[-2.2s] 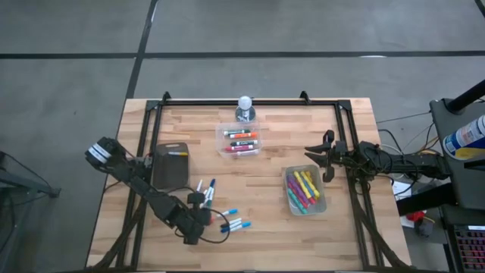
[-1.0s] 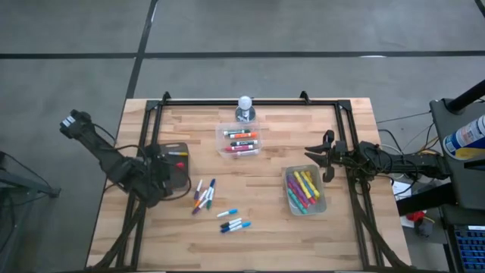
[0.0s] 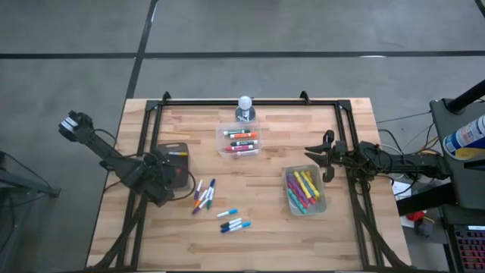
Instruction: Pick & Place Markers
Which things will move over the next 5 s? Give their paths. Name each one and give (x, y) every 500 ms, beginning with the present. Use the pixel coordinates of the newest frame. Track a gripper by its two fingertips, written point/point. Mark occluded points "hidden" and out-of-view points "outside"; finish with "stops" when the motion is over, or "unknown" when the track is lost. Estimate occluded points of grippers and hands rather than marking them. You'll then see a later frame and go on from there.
robot's left gripper: (172, 173)/(173, 174) (173, 168)/(175, 174) (192, 176)/(193, 183) (206, 198)/(206, 205) (200, 204)/(201, 211) (199, 207)/(200, 210) (199, 208)/(199, 209) (187, 177)/(188, 178) (180, 168)/(182, 171) (189, 171)/(192, 176) (205, 182)/(206, 186)

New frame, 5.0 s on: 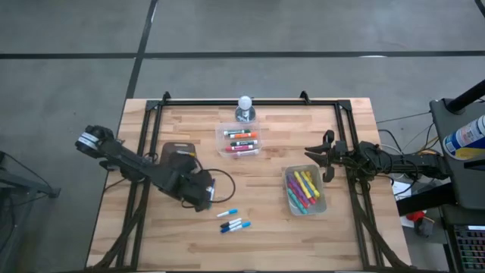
robot's left gripper: (205, 182)/(206, 186) (201, 178)/(201, 178) (201, 187)/(201, 187) (206, 190)/(206, 190) (199, 186)/(199, 186) (196, 189)/(196, 189) (198, 191)/(198, 191) (204, 193)/(204, 193) (205, 193)/(206, 194) (205, 195)/(206, 198) (207, 217)/(207, 221)

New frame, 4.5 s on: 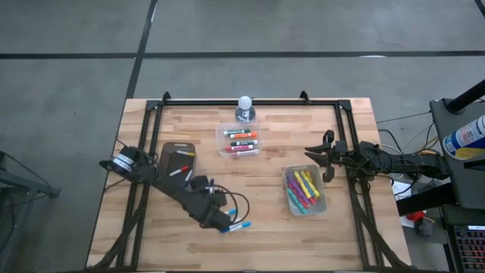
robot's left gripper: (205, 195)/(206, 198) (207, 217)/(207, 221) (225, 223)/(225, 227) (235, 231)/(235, 234) (238, 227)/(238, 230) (241, 225)/(240, 229) (240, 224)/(240, 228) (237, 226)/(237, 230) (239, 229)/(238, 233) (239, 227)/(239, 228) (237, 225)/(237, 225)

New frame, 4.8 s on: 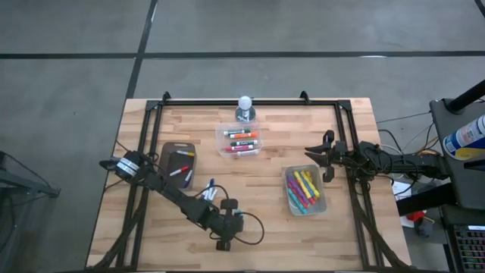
light-blue-capped marker: (224, 211) hidden hidden hidden hidden (214, 200) stops
robot's left gripper: (238, 227)/(238, 227) (234, 220)/(234, 221) (228, 207)/(229, 214) (226, 202)/(227, 208) (226, 205)/(227, 212) (223, 208)/(224, 214) (219, 211)/(219, 213) (214, 205)/(214, 207) (192, 168)/(193, 169) (180, 163)/(181, 164) (181, 163)/(183, 167)

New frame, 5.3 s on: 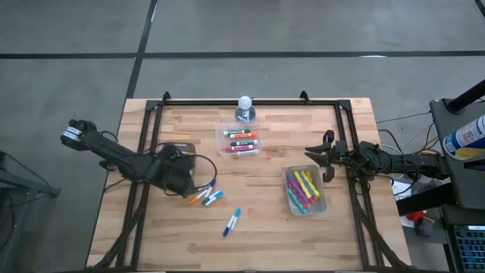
light-blue-capped marker: (214, 199) hidden hidden hidden hidden hidden hidden (179, 164) (177, 164) (175, 162) (174, 161)
robot's left gripper: (187, 163)/(190, 168) (215, 184)/(216, 190) (216, 191)/(217, 197) (215, 193)/(217, 199) (215, 198)/(216, 200) (212, 187)/(213, 189) (188, 162)/(189, 163) (177, 163)/(178, 165) (178, 160)/(180, 165) (195, 166)/(197, 172) (212, 189)/(213, 195)

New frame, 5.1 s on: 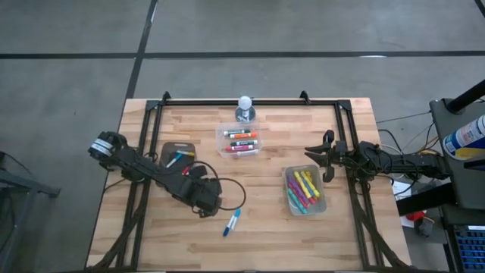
navy-capped marker: hidden hidden hidden hidden hidden (215, 200) (216, 206) (216, 206) (216, 206) (215, 207) (200, 175)
robot's left gripper: (210, 188)/(211, 194) (209, 191)/(210, 197) (209, 198)/(210, 204) (207, 192)/(208, 198) (204, 191)/(206, 197) (209, 200)/(210, 205) (209, 207)/(209, 209) (211, 207)/(211, 210) (211, 206)/(212, 209) (210, 207)/(210, 208) (196, 177)/(196, 178)

